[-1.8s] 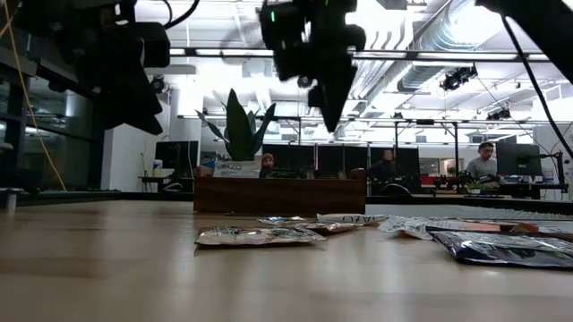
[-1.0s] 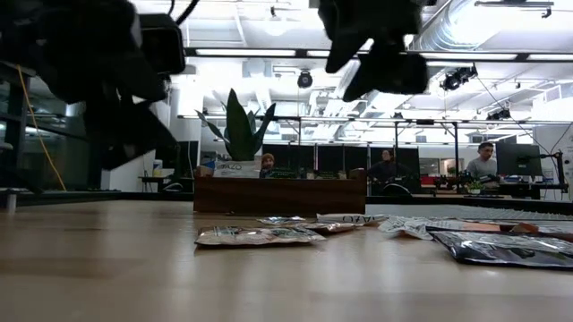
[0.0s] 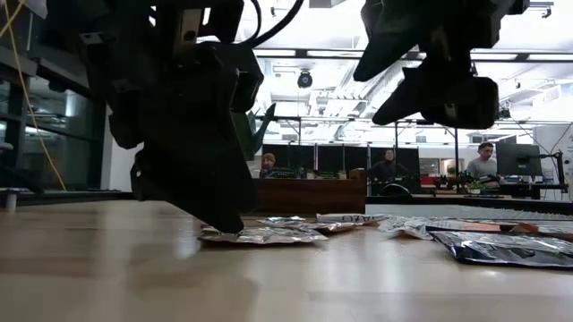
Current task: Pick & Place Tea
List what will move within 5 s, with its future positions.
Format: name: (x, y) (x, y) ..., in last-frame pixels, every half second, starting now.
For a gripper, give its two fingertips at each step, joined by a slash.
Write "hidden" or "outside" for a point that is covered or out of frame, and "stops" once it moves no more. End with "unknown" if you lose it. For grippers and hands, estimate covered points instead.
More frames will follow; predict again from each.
tan foil tea packet: (262, 235) (271, 234) (278, 233) (286, 232) (285, 231) (276, 230) (299, 117) (344, 47) (347, 16) (316, 27) (319, 66)
tan foil tea packet: (311, 224) (315, 224) (319, 224) (326, 224) stops
tan foil tea packet: (421, 221) (421, 221) (421, 221) (416, 218) (407, 217) (412, 219) (417, 220) stops
robot's left gripper: (229, 199)/(247, 170) (228, 221)/(244, 202) (231, 228)/(246, 210) (241, 222)/(257, 201) (235, 224)/(246, 198) (217, 133)/(220, 105) (194, 113)/(188, 91) (170, 100)/(160, 69) (156, 69)/(139, 28) (159, 35)/outside (178, 26)/outside
robot's right gripper: (362, 65)/(378, 108) (323, 120)/(351, 158) (321, 186)/(354, 220) (299, 207)/(332, 243) (320, 229)/(322, 231) (318, 224)/(318, 224) (319, 106)/(319, 106) (381, 39)/(381, 39) (360, 7)/(360, 7) (326, 22)/(326, 22) (328, 55)/(328, 55)

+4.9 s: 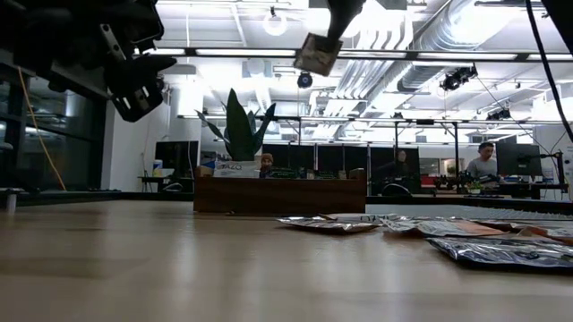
tan foil tea packet: (318, 55) (326, 114) (333, 164) (333, 182) (333, 191) stops
tan foil tea packet: (329, 224) (329, 224) (329, 224) (329, 224) (329, 224) (329, 224) (329, 224) (329, 224) (327, 220) (325, 213) (326, 213)
robot's left gripper: (172, 26)/outside (186, 30)/outside (188, 35)/outside (189, 37)/outside (189, 64)/(185, 26) (200, 96)/(201, 57) (259, 126)/(265, 82) (293, 152)/(307, 114) (288, 166)/(304, 136) (288, 169)/(305, 141) (286, 174)/(306, 147)
robot's right gripper: (329, 47)/(329, 47) (329, 113)/(329, 113) (341, 155)/(341, 155) (344, 159)/(342, 159) (345, 128)/(345, 129) (358, 132)/(358, 132) (353, 144)/(353, 144) (358, 170)/(358, 170) (357, 195)/(357, 195) (369, 225)/(369, 225) (371, 232)/(371, 232)

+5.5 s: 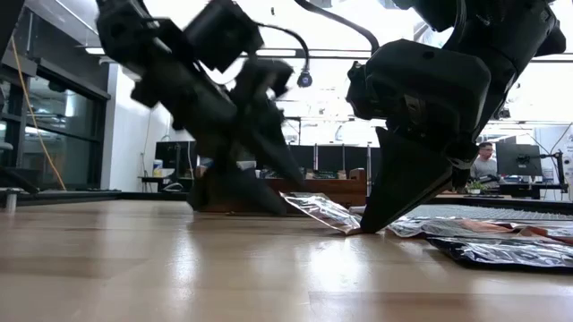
tan foil tea packet: (326, 213) (326, 214) (331, 211) (338, 193) (341, 128) (328, 110) (321, 122) (321, 136) (321, 148) (323, 152) (325, 183)
robot's left gripper: (283, 186)/(303, 157) (313, 193)/(334, 164) (313, 182)/(313, 181) (312, 173)/(312, 173) (320, 80)/(320, 80) (312, 89)/(312, 89) (304, 100)/(304, 100) (316, 121)/(316, 121) (311, 134)/(311, 134) stops
robot's right gripper: (372, 233)/(372, 233) (371, 233)/(371, 233) (371, 232)/(371, 232) (366, 74)/(366, 79) (424, 30)/(424, 31) (448, 20)/(449, 21) (454, 28)/(454, 28) stops

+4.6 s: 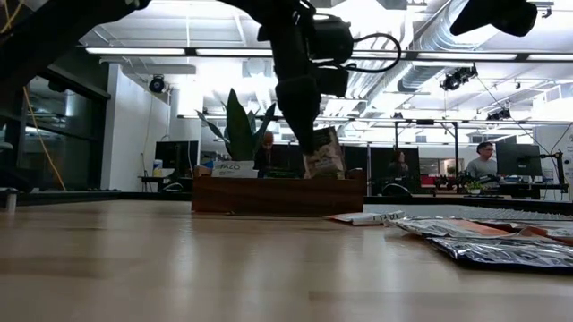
tan foil tea packet: (323, 153) (325, 191) stops
tan foil tea packet: (419, 220) (419, 220) (419, 220) (419, 220) (419, 220) (419, 220) (417, 220) (409, 217) (403, 216) stops
orange and white tea packet: (449, 228) (449, 228) (449, 228) (449, 228) (449, 228) (449, 228) (447, 227) (441, 224) (432, 225) stops
robot's left gripper: (310, 137)/(310, 137) (312, 137)/(312, 135) (329, 127)/(331, 122) (388, 81)/(389, 80) (455, 87)/(455, 87) (452, 98)/(452, 98) (449, 156)/(449, 156) (441, 190)/(441, 190) (433, 175)/(433, 175) (427, 148)/(427, 148) (419, 151)/(419, 151)
robot's right gripper: (453, 32)/(454, 32) (454, 32)/(454, 32) (465, 50)/(465, 50) (485, 77)/(485, 77) (482, 91)/(482, 91) (462, 143)/(462, 143) (452, 166)/(452, 166) (456, 169)/(456, 169) stops

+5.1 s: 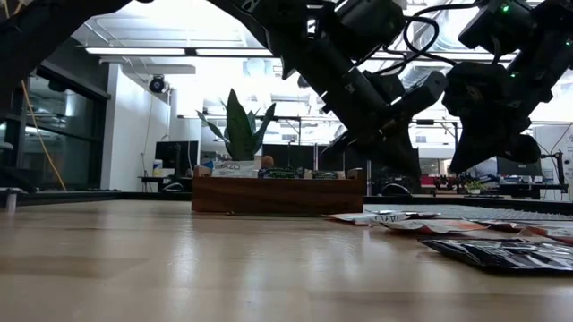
tan foil tea packet: (403, 216) (403, 216) (403, 216) (403, 216) (403, 216) (403, 213) (437, 214) (473, 217) (486, 218) stops
orange and white tea packet: (429, 226) (429, 226) (429, 226) (429, 226) (429, 226) (429, 226) (426, 226) (417, 227) (404, 227) (404, 227) (395, 227)
robot's left gripper: (419, 151)/(419, 151) (414, 179)/(414, 179) (430, 145)/(430, 145) (418, 127)/(418, 127) (420, 137)/(420, 137) (423, 179)/(423, 179) (442, 213)/(442, 213) (443, 246)/(443, 246) (436, 247)/(436, 247) stops
robot's right gripper: (452, 171)/(452, 171) (452, 171)/(452, 171) (453, 171)/(453, 171) (460, 179)/(460, 179) (451, 174)/(451, 174) (453, 169)/(453, 169) (464, 174)/(464, 174) (499, 168)/(499, 168) (486, 154)/(491, 169) (476, 196)/(486, 218) (478, 214)/(479, 215)

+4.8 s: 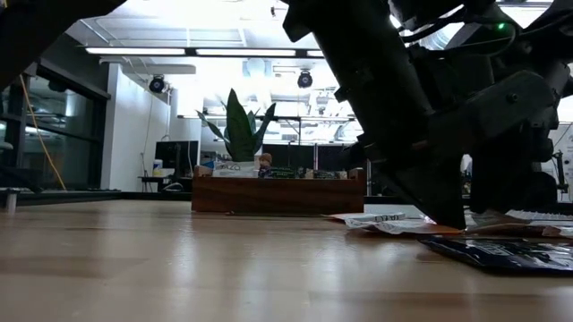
tan foil tea packet: (485, 221) (484, 223) (463, 216) (418, 188) (380, 145) (349, 126) (334, 150) (330, 163) (330, 164) (328, 184) (328, 189)
orange and white tea packet: (404, 227) (382, 227) (366, 226) stops
robot's left gripper: (435, 245)/(435, 245) (434, 228)/(439, 229) (419, 139)/(441, 133) (378, 92)/(392, 86) (317, 90)/(327, 79) (282, 98)/(290, 78) (285, 78)/(290, 51) stops
robot's right gripper: (478, 209)/(483, 221) (480, 215)/(480, 215) (466, 209)/(466, 209) (428, 167)/(428, 167) (384, 119)/(384, 119) (353, 101)/(353, 101) (336, 136)/(336, 136) (336, 147)/(336, 147) (338, 150)/(338, 150) (338, 148)/(337, 150) (344, 110)/(343, 115)

